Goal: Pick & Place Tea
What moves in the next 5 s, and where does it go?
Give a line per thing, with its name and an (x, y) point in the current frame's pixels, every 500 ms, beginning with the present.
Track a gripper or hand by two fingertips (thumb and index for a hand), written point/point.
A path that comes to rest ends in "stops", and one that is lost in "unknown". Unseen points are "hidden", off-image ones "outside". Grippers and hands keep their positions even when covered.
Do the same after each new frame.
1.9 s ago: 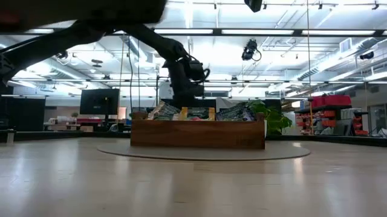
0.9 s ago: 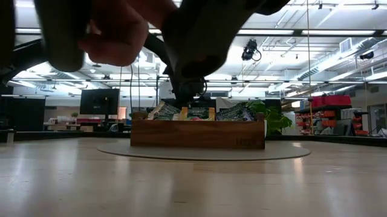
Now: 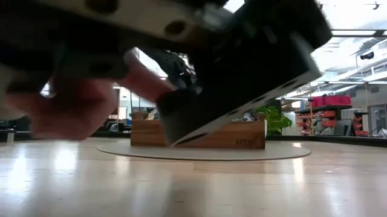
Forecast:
tan tea bag packet: hidden hidden hidden hidden hidden (197, 51) (195, 34) (199, 19) (204, 5) stops
human hand: (3, 105)/(178, 105) (0, 139)/(148, 134) outside outside outside outside outside outside outside outside outside
robot's left gripper: (204, 132)/(191, 136) (201, 136)/(191, 137) (196, 140)/(192, 140) (190, 136)/(190, 136) (189, 87)/(189, 87) (189, 51)/(189, 51) (190, 36)/(190, 36) (194, 21)/(194, 21) (202, 4)/(202, 4) (202, 3)/(202, 3) (200, 1)/(202, 2)
robot's right gripper: outside outside outside outside outside outside (219, 4)/(225, 16) outside/(223, 13) outside/(217, 12) outside/(213, 2) outside

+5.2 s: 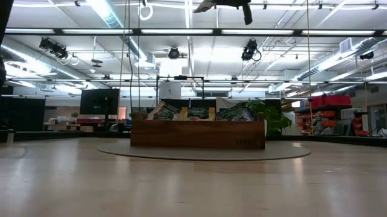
tan tea bag packet: (204, 5) (204, 5) (205, 7) (207, 9) (204, 14) (198, 22) (190, 38) (179, 64) (169, 90) (164, 101) (162, 108)
robot's left gripper: outside outside (204, 6)/outside (207, 4)/outside (205, 5)/(205, 5) (194, 16)/(194, 16) (196, 24)/(196, 24) (185, 44)/(185, 44) (168, 79)/(168, 79) (161, 94)/(161, 94) (161, 95)/(161, 95)
robot's right gripper: (212, 1)/(212, 1) (211, 1)/(211, 1) (212, 5)/(212, 5) (213, 7)/(213, 7) (212, 6)/(212, 8) outside/(228, 7) outside/(233, 13) stops

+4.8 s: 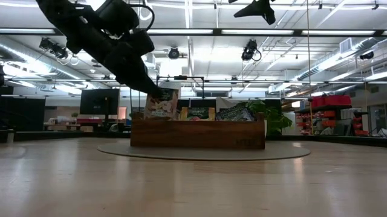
tan tea bag packet: (161, 106) (162, 112) (162, 118) (162, 122) stops
robot's left gripper: (161, 95)/(161, 95) (161, 106)/(161, 106) (163, 106)/(162, 105) (166, 103)/(165, 101) (188, 48)/(189, 42) (181, 35)/(181, 34) (146, 8)/(146, 8) (123, 32)/(123, 32) (116, 31)/(115, 31) (104, 28)/(104, 28) (106, 57)/(106, 57)
robot's right gripper: (229, 2)/(234, 16) (229, 2)/(234, 16) (229, 2)/(234, 16) (229, 2)/(234, 16) (230, 0)/(234, 15) (244, 9)/(245, 10) (265, 15)/(265, 15) (270, 24)/(270, 24) (269, 26)/(269, 26) stops

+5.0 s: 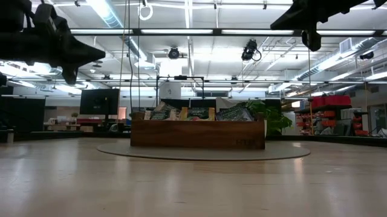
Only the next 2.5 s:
robot's left gripper: (106, 57)/(106, 57) (107, 69)/(106, 68) stops
robot's right gripper: (270, 28)/(270, 28) (283, 35)/(283, 35) (310, 4)/(310, 4) (316, 0)/(316, 0) (306, 52)/(306, 52) (307, 52)/(306, 53)

